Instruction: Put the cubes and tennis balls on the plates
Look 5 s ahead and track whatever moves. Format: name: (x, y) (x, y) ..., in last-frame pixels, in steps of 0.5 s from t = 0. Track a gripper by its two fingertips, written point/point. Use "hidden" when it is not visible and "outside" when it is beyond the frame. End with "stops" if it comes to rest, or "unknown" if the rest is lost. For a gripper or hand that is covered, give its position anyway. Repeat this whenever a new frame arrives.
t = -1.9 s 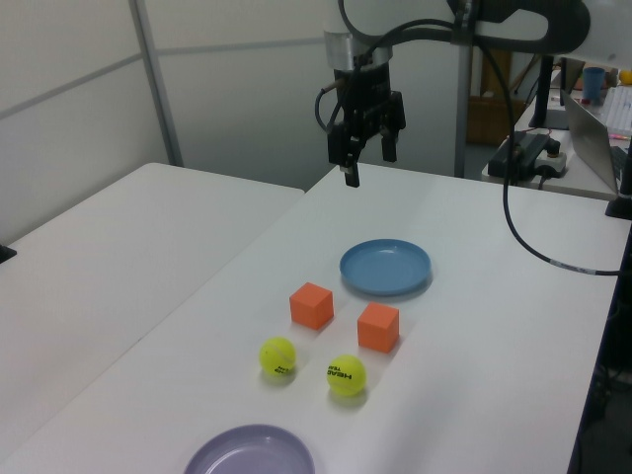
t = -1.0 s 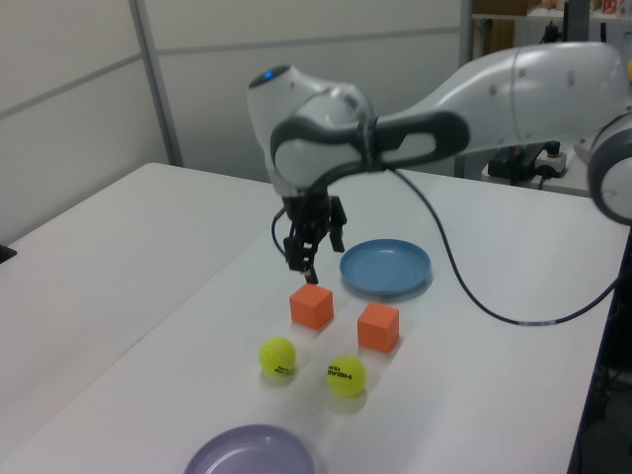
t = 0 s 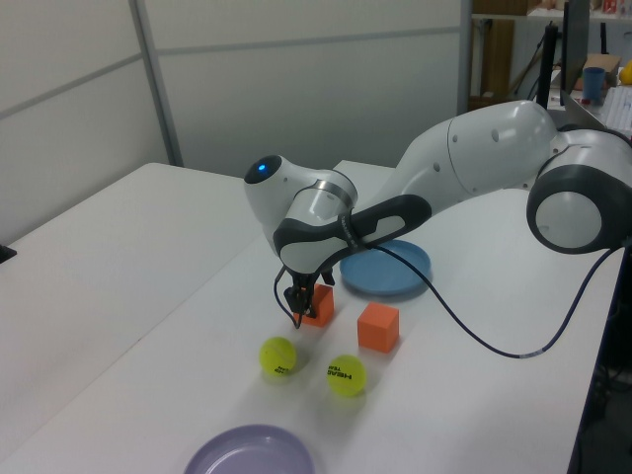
orange cube: (313, 306) (308, 288) (361, 245) (357, 253) (358, 255) (359, 257) (359, 257) hidden hidden (359, 257) (359, 257)
orange cube: (378, 328) (378, 328) (378, 328) (378, 328) (378, 328) (378, 328) (378, 328) (378, 328) (380, 327) (373, 306) (378, 265)
gripper: (331, 286)/(313, 316) (323, 277)/(308, 298) (382, 231)/(367, 251) (371, 242)/(357, 261) (369, 219)/(346, 248) (377, 226)/(357, 258) (386, 275)/(372, 312) (389, 301)/(379, 340) (389, 304)/(381, 344) (386, 310)/(379, 337) (396, 251)/(385, 274)

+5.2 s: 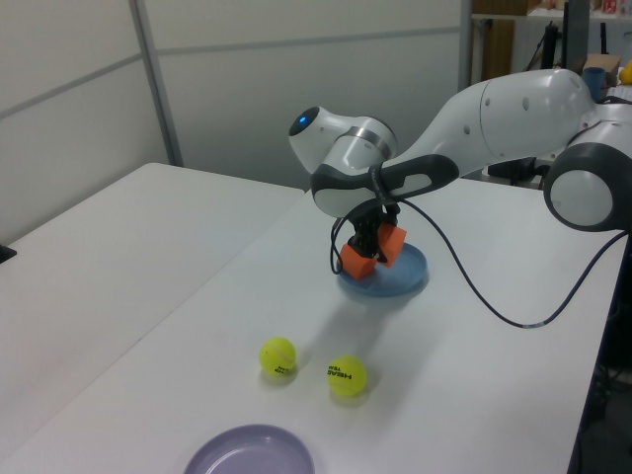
orange cube: (385, 244) (387, 248) (390, 255) (391, 257) hidden hidden hidden hidden hidden (391, 257) (391, 257)
yellow tennis ball: (278, 356) (278, 356) (278, 356) (278, 356) (278, 356) (278, 356) (278, 356) (278, 356) hidden (232, 440) hidden
gripper: (397, 238)/(385, 260) (399, 239)/(386, 263) (398, 229)/(381, 262) (351, 237)/(331, 272) (310, 304)/(294, 346) (293, 334)/(280, 379) (286, 340)/(276, 384) (285, 345)/(276, 377) (246, 361)/(237, 397) (224, 416)/(215, 458) (229, 427)/outside

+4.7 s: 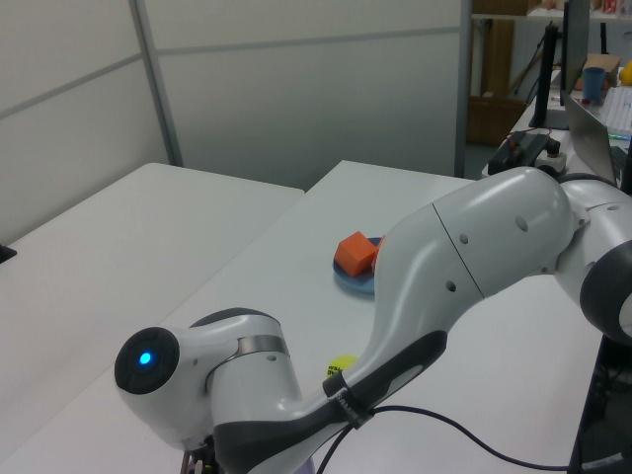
yellow tennis ball: (231, 457) hidden (257, 439) (266, 440) (268, 440) (268, 440) (268, 440) (268, 440) hidden hidden (268, 440)
yellow tennis ball: (347, 375) (347, 375) (347, 375) (345, 373) (341, 371) (338, 369) (323, 361) hidden hidden hidden (224, 454)
gripper: (227, 430)/(218, 472) (233, 419)/outside (292, 351)/(288, 406) (351, 319)/(353, 367) (358, 336)/(362, 384) (346, 346)/(350, 390) (339, 347)/(342, 380) (269, 362)/(266, 399) (222, 405)/(218, 448) (224, 439)/outside (223, 423)/outside

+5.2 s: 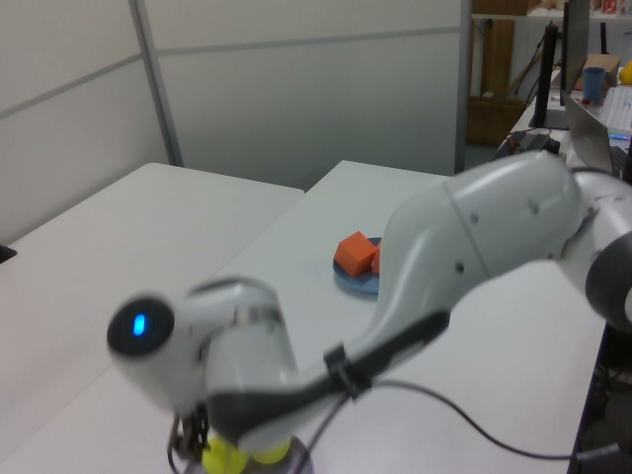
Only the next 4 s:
gripper: (219, 390)/(205, 449) (254, 239)/(220, 274) (357, 159)/(322, 183) (375, 155)/(342, 177) (376, 159)/(343, 181) (384, 164)/(350, 185) (383, 160)/(350, 181) stops

